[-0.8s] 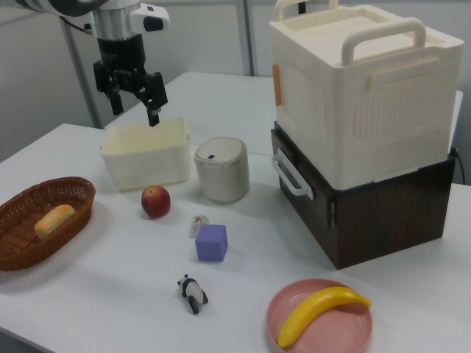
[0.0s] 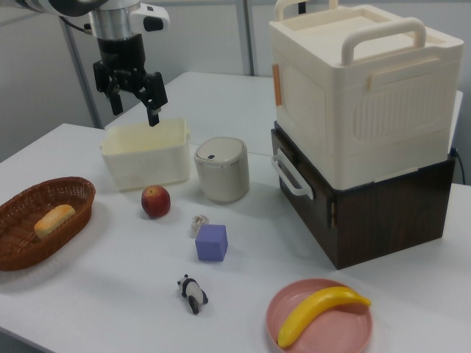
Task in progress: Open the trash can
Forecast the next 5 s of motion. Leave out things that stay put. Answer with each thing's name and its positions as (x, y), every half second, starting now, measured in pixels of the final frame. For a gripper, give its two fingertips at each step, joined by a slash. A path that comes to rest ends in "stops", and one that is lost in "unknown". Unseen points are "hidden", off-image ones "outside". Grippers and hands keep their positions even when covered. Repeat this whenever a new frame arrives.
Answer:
gripper: (156, 124)/(123, 114) (156, 124)/(123, 114) (156, 124)/(123, 114) (156, 124)/(123, 114) (156, 124)/(123, 114) (155, 124)/(122, 114) (162, 119)/(132, 111) (194, 114)/(193, 114) (209, 131)/(208, 131) (216, 132)/(215, 132) (215, 140)/(215, 140)

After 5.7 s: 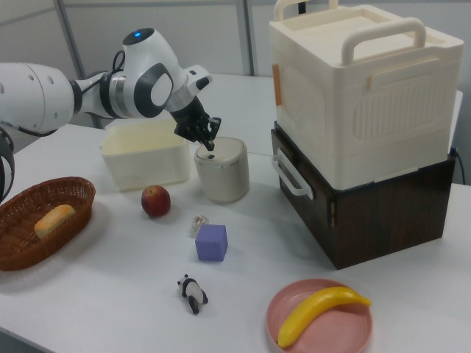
small beige lidded trash can: (222, 169) (222, 169) (222, 169) (222, 169) (222, 166) (222, 161) stops
gripper: (214, 149)/(214, 149) (214, 154)/(214, 154) (215, 156)/(215, 156) (216, 157)/(216, 157) (211, 141)/(211, 141) (197, 111)/(182, 109) (173, 128)/(139, 121) (166, 129)/(135, 123) (169, 121)/(138, 113) (168, 121)/(137, 113) (165, 123)/(134, 114)

